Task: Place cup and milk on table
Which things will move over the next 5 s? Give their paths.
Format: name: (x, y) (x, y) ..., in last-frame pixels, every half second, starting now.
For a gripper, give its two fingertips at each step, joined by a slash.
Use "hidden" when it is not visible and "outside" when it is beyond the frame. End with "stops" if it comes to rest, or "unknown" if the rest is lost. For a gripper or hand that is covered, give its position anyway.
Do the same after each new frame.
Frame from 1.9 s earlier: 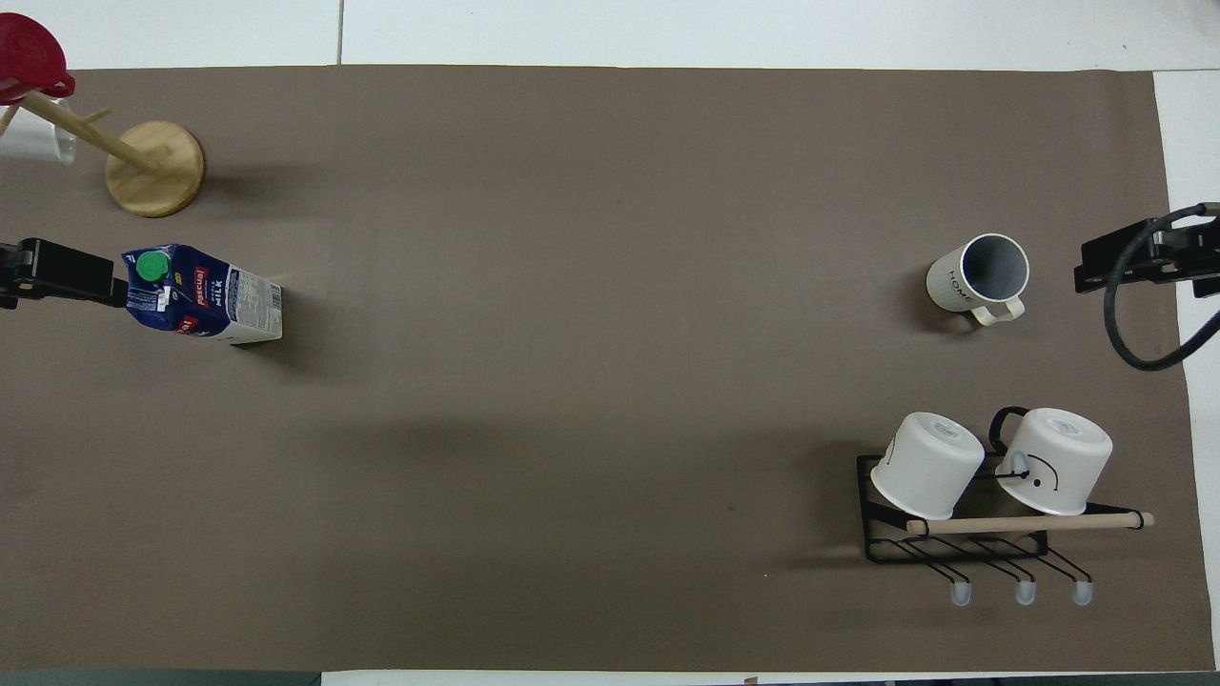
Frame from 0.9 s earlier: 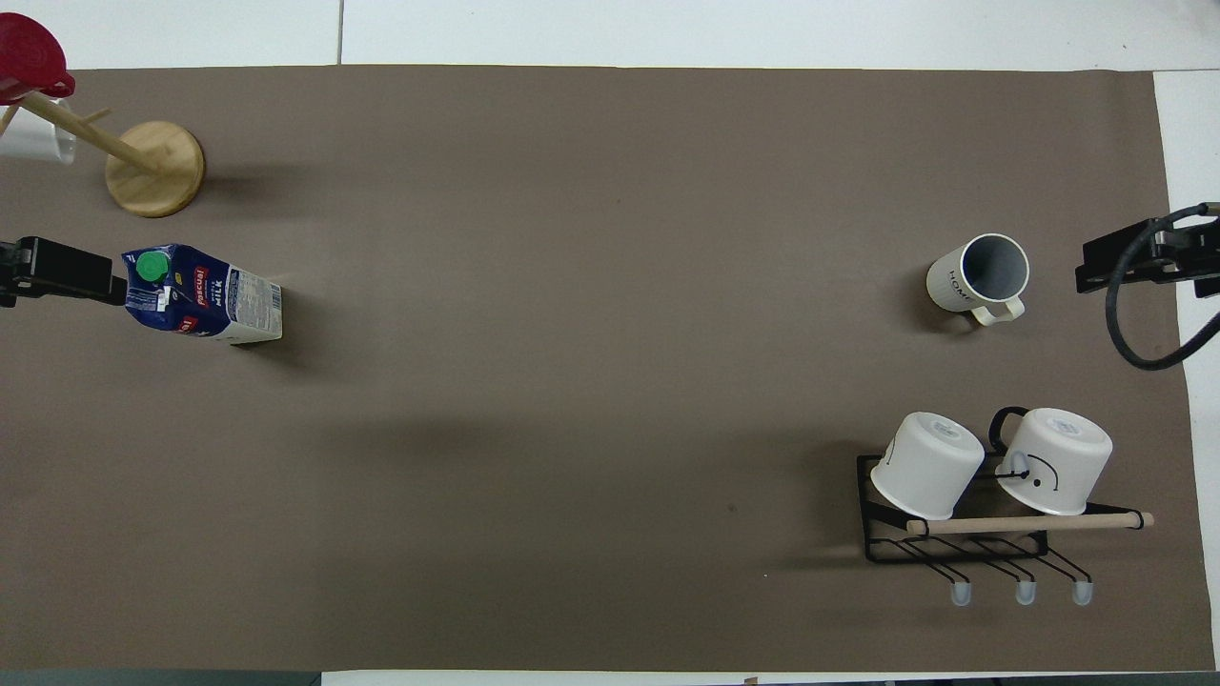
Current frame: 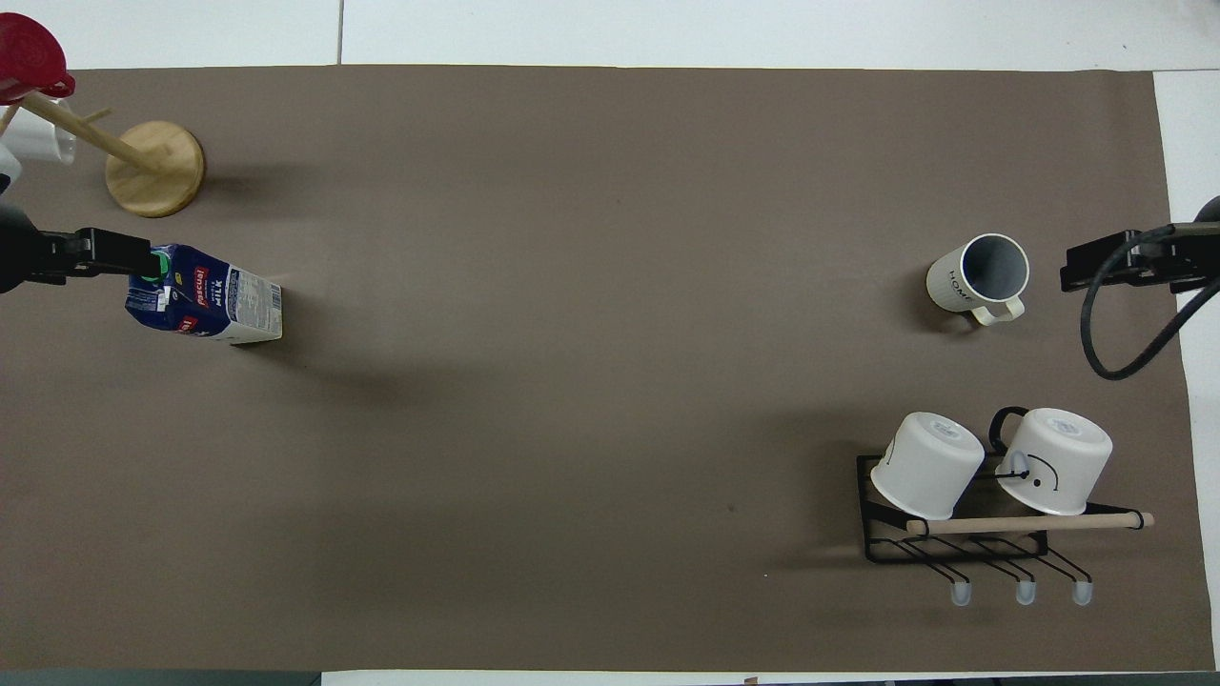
blue milk carton: (204, 295) (204, 295) (204, 295) (204, 295) (204, 295) (199, 297) (173, 289) (141, 280) (113, 274) (106, 275) (109, 285)
white mug with grey interior: (978, 276) (978, 276) (978, 276) (978, 276) (978, 276) (944, 258) (792, 270) (675, 295) (624, 317) (616, 320) (626, 316)
robot's left gripper: (148, 264)/(58, 272) (192, 265)/(110, 274) (203, 274)/(124, 284) (199, 267)/(120, 276) (196, 268)/(126, 277) (174, 272)/(138, 277) (159, 266)/(122, 271) (112, 257)/(70, 262) (71, 246)/(26, 251) (72, 248)/(27, 253) (76, 256)/(31, 262)
robot's right gripper: (1174, 280)/(1071, 279) (1150, 272)/(1066, 278) (1086, 269)/(1015, 273) (1058, 269)/(991, 272) (1027, 273)/(998, 274) (984, 250)/(981, 251) (835, 250)/(832, 250) (699, 294)/(696, 294) (655, 312)/(652, 312) (641, 319)/(638, 319) (659, 313)/(656, 314)

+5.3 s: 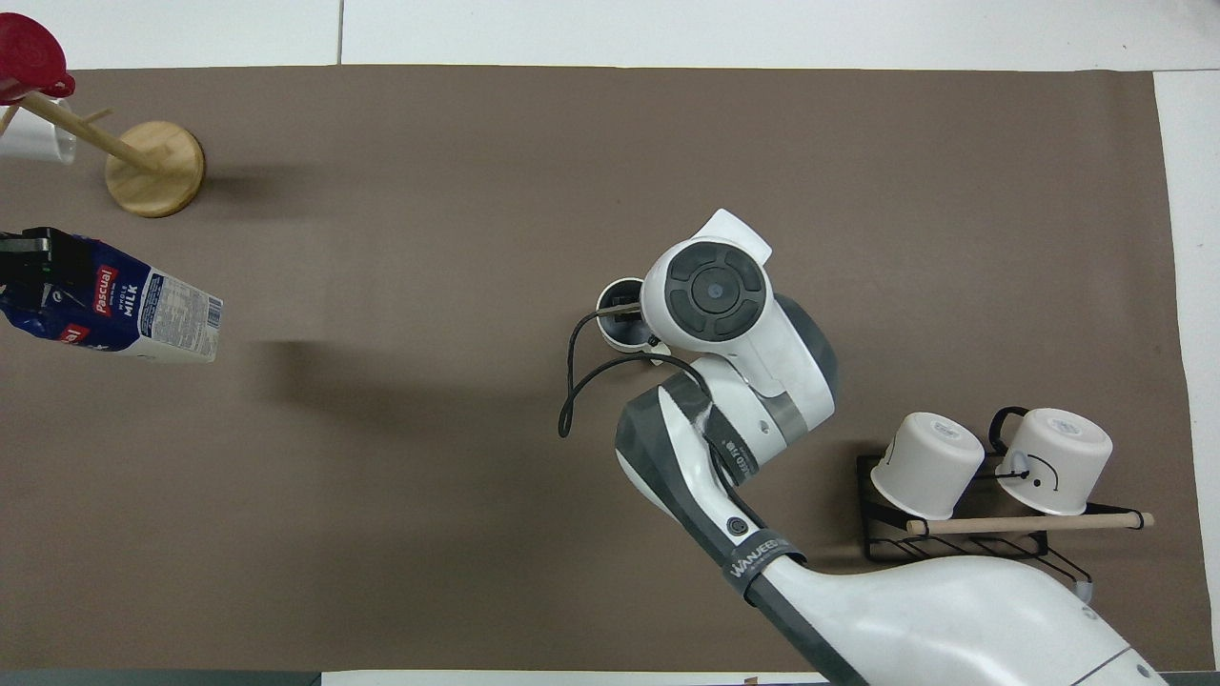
blue milk carton: (112, 297) (166, 289) (343, 286) (485, 298) (536, 302) (548, 302) stops
robot's left gripper: (81, 271)/(37, 276) (112, 264)/(68, 267) (340, 253)/(299, 258) (495, 267)/(457, 273) (554, 282)/(518, 290) (559, 275)/(523, 283) (556, 283)/(521, 292) (571, 283)/(511, 297) (575, 271)/(493, 291) (413, 251)/(321, 267) (212, 249)/(119, 256)
robot's right gripper: (678, 306)/(657, 308) (865, 259)/(775, 252) (1108, 268)/(997, 257) outside/(1107, 275) (1200, 291)/(1085, 281) (1199, 292)/(1084, 282) (1196, 294)/(1082, 283) stops

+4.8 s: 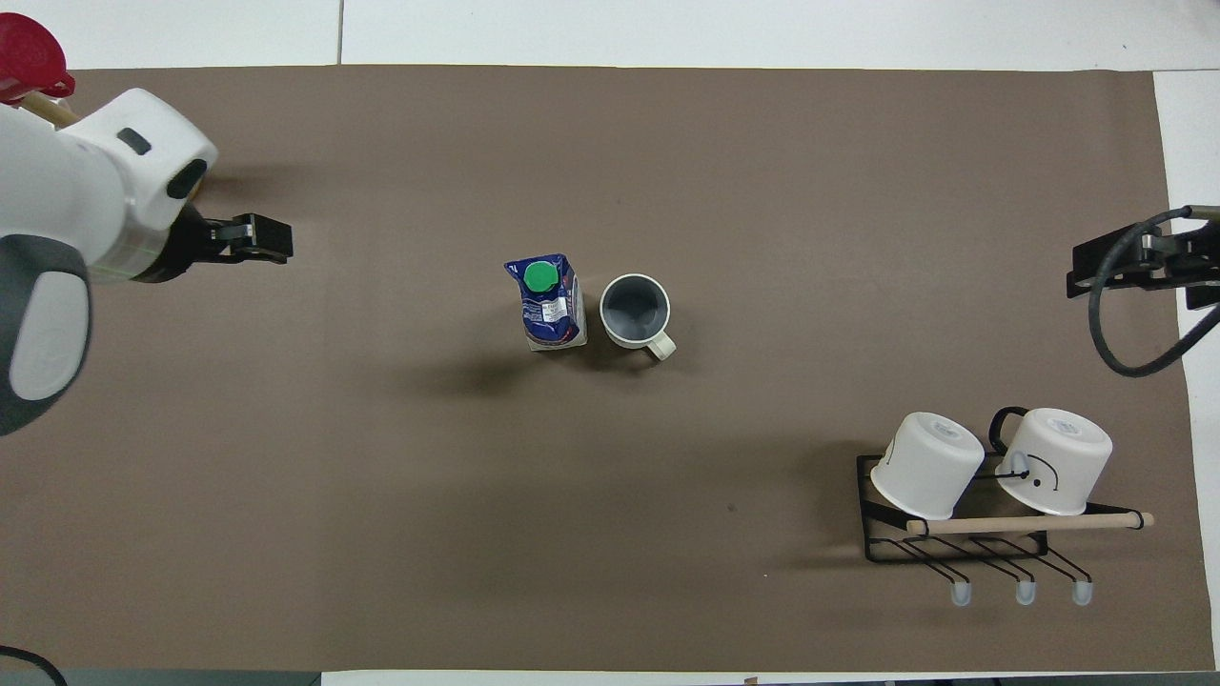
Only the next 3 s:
robot's left gripper: (274, 250)/(180, 259) (118, 250)/(19, 255) (84, 254)/outside (98, 267)/outside (103, 275)/outside stops

